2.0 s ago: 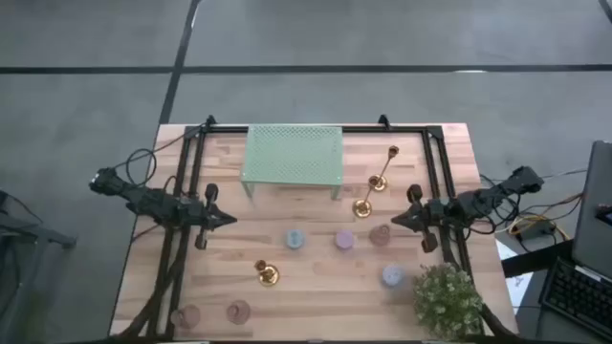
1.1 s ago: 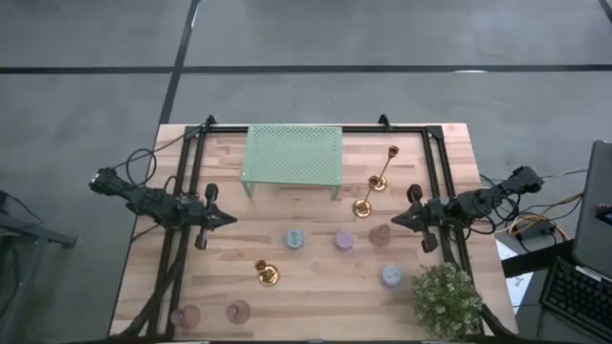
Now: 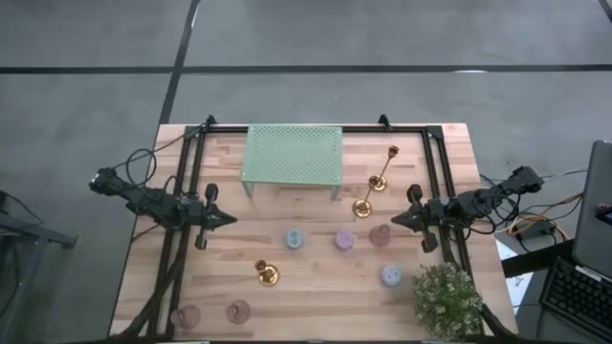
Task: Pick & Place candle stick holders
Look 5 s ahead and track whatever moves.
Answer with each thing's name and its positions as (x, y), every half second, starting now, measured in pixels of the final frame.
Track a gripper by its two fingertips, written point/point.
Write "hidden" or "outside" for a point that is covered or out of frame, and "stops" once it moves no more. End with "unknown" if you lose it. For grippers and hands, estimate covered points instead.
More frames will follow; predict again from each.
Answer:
gold candlestick holder: (365, 199) (365, 199) (365, 199) (365, 199) (365, 199) (365, 199) (366, 199) (367, 197) (361, 191) (356, 169) (337, 143)
robot's right gripper: (392, 220)/(392, 220) (404, 200)/(404, 200) (381, 198)/(383, 192) (371, 198)/(376, 188) (370, 196)/(376, 187) (369, 190)/(375, 183) (367, 189)/(372, 184) (369, 187)/(370, 186) (364, 180)/(364, 180) (360, 157)/(360, 157) (338, 127)/(338, 127)

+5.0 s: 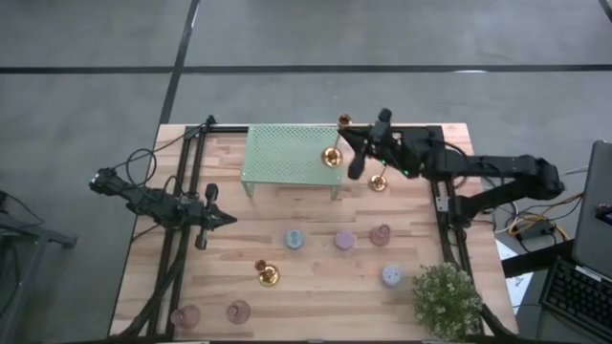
gold candlestick holder: (337, 143) (333, 133) (329, 123) stops
robot's right gripper: (338, 127)/(338, 127) (320, 107)/(321, 106) (330, 100)/(330, 100) (330, 101)/(330, 101) (329, 103)/(331, 101) (327, 109)/(332, 104) (344, 121)/(350, 113) (362, 151)/(366, 142) (378, 180)/(381, 172) (388, 181)/(393, 176) (389, 169)/(394, 164)

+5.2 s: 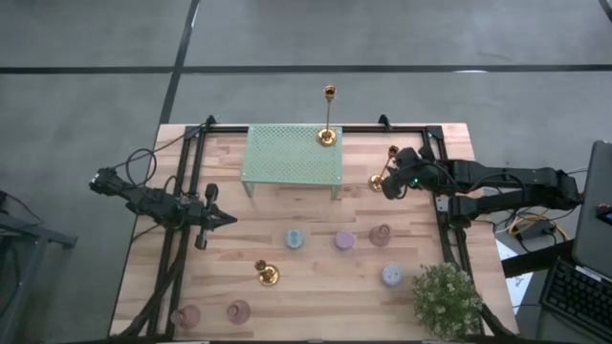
gold candlestick holder: (383, 171) (383, 171) (382, 171) (379, 168) (367, 156) (345, 147) (328, 145) (327, 142) stops
robot's right gripper: (386, 167)/(391, 163) (387, 160)/(391, 157) (387, 158)/(388, 157) (383, 154)/(384, 153) (371, 141)/(372, 140) (346, 133)/(347, 131) (331, 128)/(332, 126) (328, 125)/(329, 124) (327, 124)/(328, 122) (326, 125)/(328, 123) (327, 129)/(331, 122)

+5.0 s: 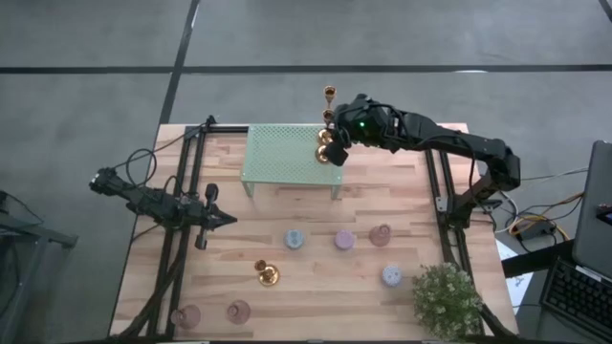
gold candlestick holder: (267, 273) (267, 273) (267, 273) (267, 273) (267, 273) (267, 273) (267, 273) (267, 273) (267, 274) (273, 267) (290, 237)
robot's right gripper: (327, 129)/(331, 122) (339, 132)/(345, 123) (343, 163)/(347, 154) (333, 212)/(334, 202) (314, 249)/(312, 239) (290, 265)/(288, 250) (271, 277)/(267, 264) (262, 277)/(258, 266) (261, 272)/(260, 269) (262, 268)/(262, 267) (287, 232)/(286, 230)

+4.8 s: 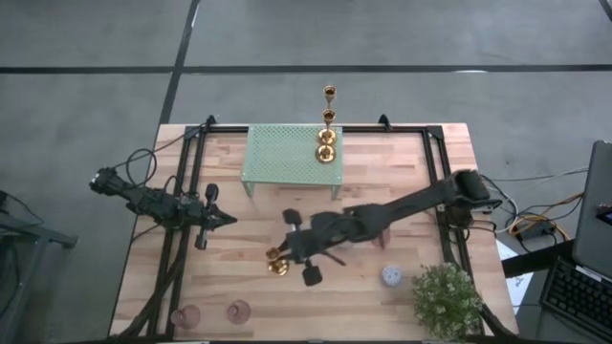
gold candlestick holder: (277, 262) (310, 201) (329, 163) stops
robot's left gripper: (237, 221)/(237, 222) (237, 221)/(237, 222) (237, 221)/(237, 222) (237, 221)/(237, 222) (237, 221)/(237, 222) (237, 221)/(237, 222) (237, 221)/(237, 222) (237, 221)/(237, 222) (237, 221)/(237, 222) (238, 218)/(237, 218) (219, 198)/(219, 198)
robot's right gripper: (273, 256)/(273, 254) (312, 189)/(312, 187) (330, 152)/(331, 150) (323, 151)/(324, 150) (324, 151)/(325, 150) (324, 152)/(326, 149) (327, 158)/(331, 150) (328, 189)/(330, 182) (334, 246)/(334, 246) (341, 250)/(341, 250) (343, 245)/(343, 245)

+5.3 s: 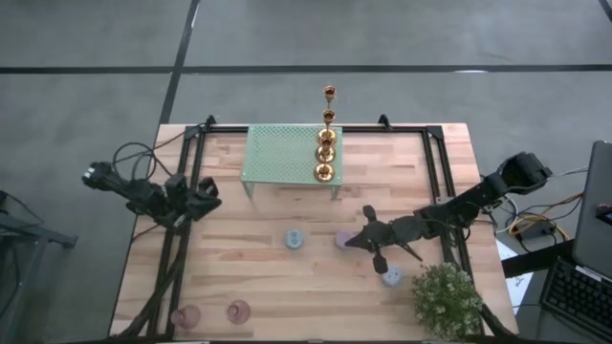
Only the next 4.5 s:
pink glass candle holder: (238, 312) (238, 312) (238, 312) (238, 312) (238, 312) (242, 309) (247, 305) (247, 296) (247, 288) (248, 283)
robot's left gripper: (226, 205)/(225, 207) (254, 236)/(253, 247) (243, 287)/(244, 299) (236, 313)/(239, 324) (235, 316)/(239, 326) (240, 314)/(243, 322) (248, 306)/(249, 309) (251, 296)/(252, 298) (253, 286)/(253, 288) (253, 281)/(253, 282)
robot's right gripper: (345, 244)/(345, 244) (345, 244)/(345, 244) (345, 244)/(345, 244) (345, 244)/(345, 244) (345, 244)/(345, 244) (345, 245)/(344, 245) (345, 249)/(345, 249) (353, 233)/(353, 233) (361, 221)/(361, 221) (368, 211)/(368, 211)

